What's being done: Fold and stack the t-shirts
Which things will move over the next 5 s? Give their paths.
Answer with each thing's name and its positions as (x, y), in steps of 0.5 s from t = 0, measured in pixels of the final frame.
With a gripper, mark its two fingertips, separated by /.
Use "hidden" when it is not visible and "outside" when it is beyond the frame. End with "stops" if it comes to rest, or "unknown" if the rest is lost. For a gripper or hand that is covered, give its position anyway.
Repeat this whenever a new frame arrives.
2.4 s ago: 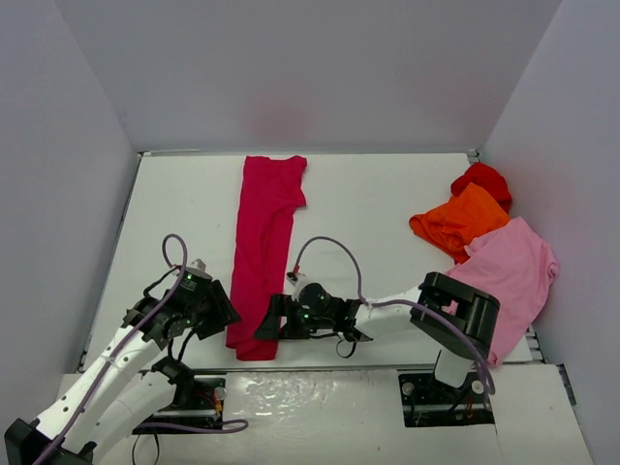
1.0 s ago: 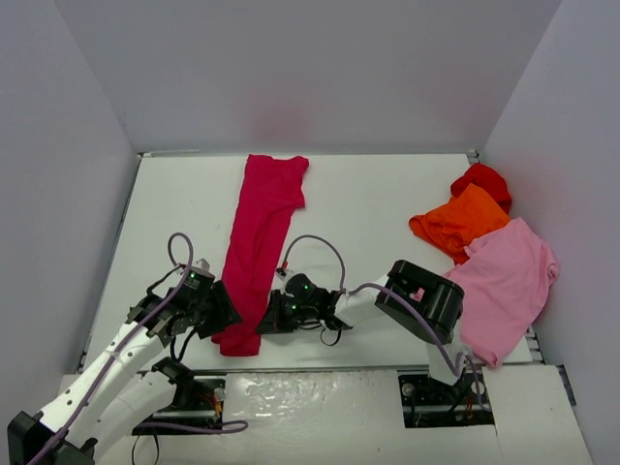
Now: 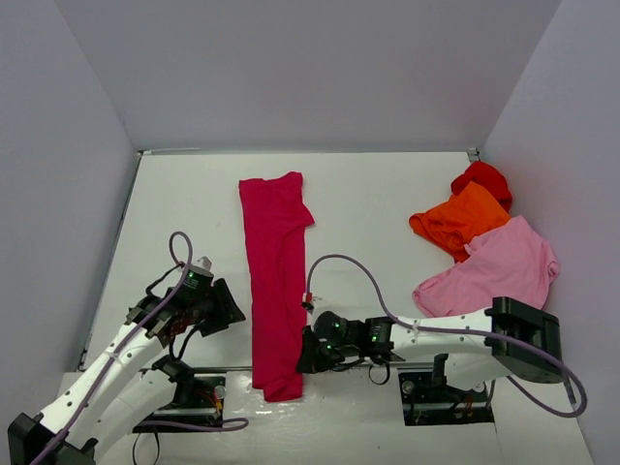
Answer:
left gripper: (246, 319)/(229, 327) (245, 322)/(229, 331) (251, 339)/(234, 351) (260, 344)/(240, 361) (273, 336)/(253, 354) (280, 329)/(260, 347) (283, 326)/(260, 343) (286, 323)/(261, 339) (277, 337)/(251, 357) (276, 344)/(251, 366) (281, 347)/(256, 368)
right gripper: (295, 369)/(299, 372) (285, 353)/(289, 356) (296, 356)/(300, 359) (312, 365)/(316, 368) (317, 369)/(321, 372) (316, 369)/(319, 372) (312, 368)/(316, 371) (308, 367)/(312, 370) (313, 374)/(326, 376) (311, 376)/(339, 381) (301, 384)/(329, 385)

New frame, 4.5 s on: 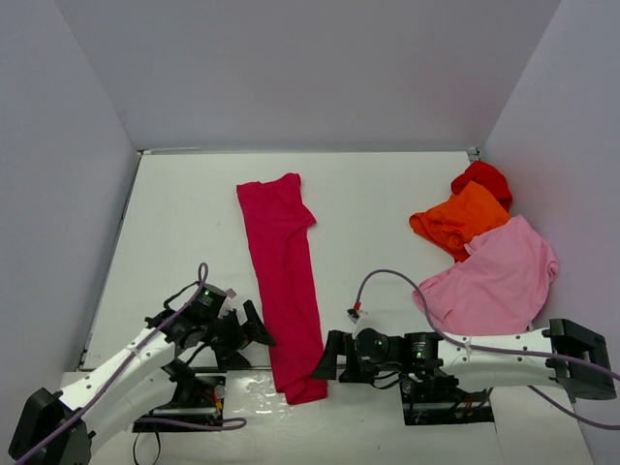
left gripper: (276, 344)/(251, 366) (281, 347)/(256, 368) (283, 348)/(257, 369) (284, 348)/(259, 369) (286, 350)/(261, 370) (290, 352)/(264, 371) stops
right gripper: (311, 376)/(339, 381) (301, 384)/(329, 385) (304, 380)/(329, 385) (307, 377)/(329, 385) (309, 377)/(329, 386) (310, 380)/(330, 389) (308, 380)/(328, 389) (298, 390)/(317, 398) (289, 394)/(310, 398) (289, 366)/(320, 368) (290, 370)/(316, 371)

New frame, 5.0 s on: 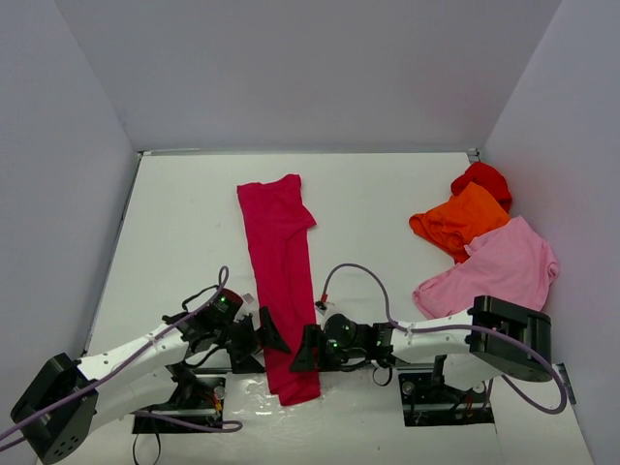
crimson t-shirt: (282, 282) (281, 276) (279, 268) (282, 271) (284, 272) (284, 272) (280, 256) (277, 242) (275, 228) (273, 211) (272, 205)
left gripper: (292, 353)/(265, 371) (291, 351)/(266, 370) (288, 343)/(268, 362) (290, 346)/(269, 364) (290, 349)/(273, 363) (282, 352)/(279, 356) (283, 330)/(280, 334) (276, 291)/(274, 294) (273, 251)/(271, 254) (277, 232)/(274, 235) (276, 231)/(264, 240)
right gripper: (290, 370)/(316, 371) (294, 358)/(308, 359) (295, 347)/(302, 349) (300, 352)/(306, 354) (304, 356)/(309, 358) (303, 356)/(307, 359) (293, 329)/(297, 332) (292, 293)/(295, 296) (290, 259)/(293, 262) (282, 231)/(286, 234) (280, 221)/(298, 225)

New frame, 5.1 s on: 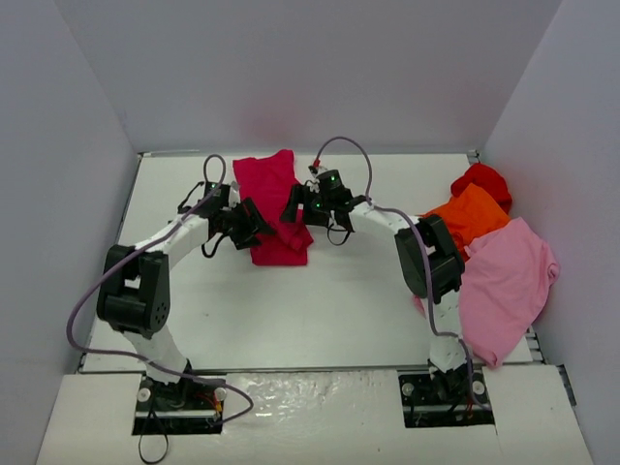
left gripper: (275, 232)/(261, 243) (262, 245)/(251, 254) (254, 266)/(252, 268) (252, 280)/(250, 283) (252, 289)/(250, 292) (254, 296)/(252, 299) (254, 300)/(252, 303) (254, 304)/(252, 306) (254, 308)/(252, 311) stops
right gripper: (280, 220)/(303, 224) (313, 235)/(327, 239) (322, 245)/(329, 247) (314, 243)/(320, 246) (293, 215)/(297, 219) (274, 171)/(278, 176) (273, 182)/(278, 187) (273, 193)/(278, 199) (270, 202)/(280, 212) (292, 201)/(297, 208) (295, 206)/(298, 216)

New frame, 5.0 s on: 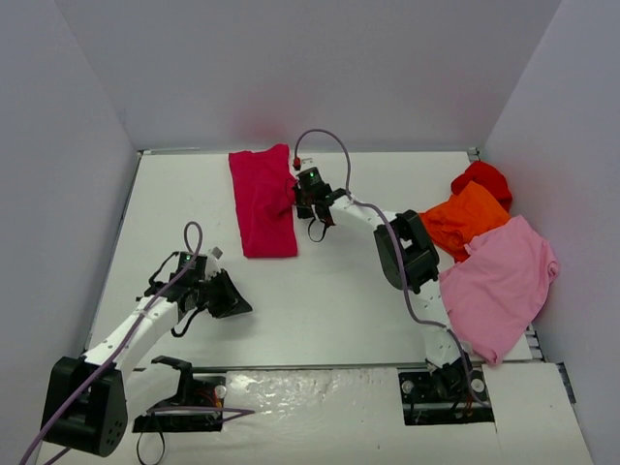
crimson t-shirt: (263, 201) (263, 201) (264, 201) (264, 201) (264, 201) (264, 202) (264, 202) (269, 211) (269, 288) (280, 292) (281, 292)
left gripper: (253, 309)/(251, 311) (252, 312)/(250, 314) (251, 311)/(249, 314) (251, 310)/(249, 312) (251, 310)/(249, 312) (250, 310)/(248, 312) (248, 310)/(246, 313) (247, 311)/(245, 314) (244, 305)/(241, 309) (248, 312)/(232, 323) (254, 324)/(238, 337)
right gripper: (295, 206)/(298, 216) (279, 190)/(287, 202) (278, 197)/(284, 204) (279, 201)/(282, 204) (262, 185)/(274, 195) (287, 198)/(294, 207) (263, 224)/(269, 231) (268, 246)/(276, 252) (269, 335)/(279, 342) (295, 320)/(312, 318) (318, 338)/(341, 340)

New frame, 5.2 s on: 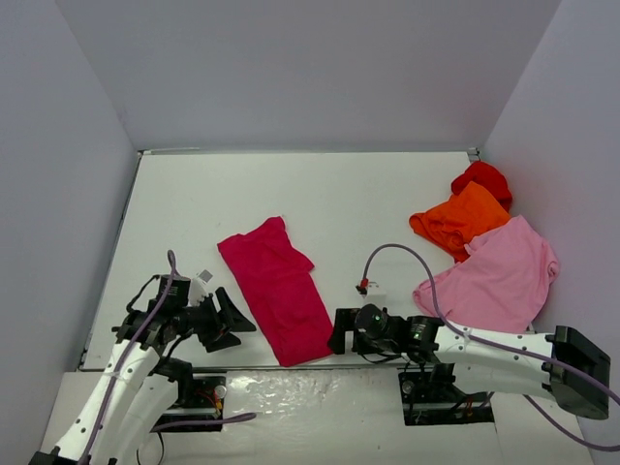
crimson t-shirt: (281, 292) (276, 291) (277, 297) (277, 297) (276, 296) (275, 295) (272, 282) (269, 261) (262, 240) (247, 221) (247, 227)
left gripper: (257, 328)/(241, 343) (258, 334)/(244, 349) (260, 331)/(246, 347) (262, 333)/(250, 346) (264, 337)/(256, 345) (267, 341)/(261, 345) (267, 325)/(263, 328) (265, 295)/(262, 300) (264, 270)/(261, 275) (263, 251)/(259, 255) (261, 248)/(258, 252)
right gripper: (327, 347)/(353, 351) (303, 344)/(330, 349) (313, 358)/(326, 362) (315, 360)/(322, 365) (311, 359)/(317, 363) (307, 358)/(312, 362) (300, 333)/(305, 337) (292, 292)/(297, 297) (280, 254)/(285, 260) (262, 220)/(269, 229) (263, 204)/(278, 209)

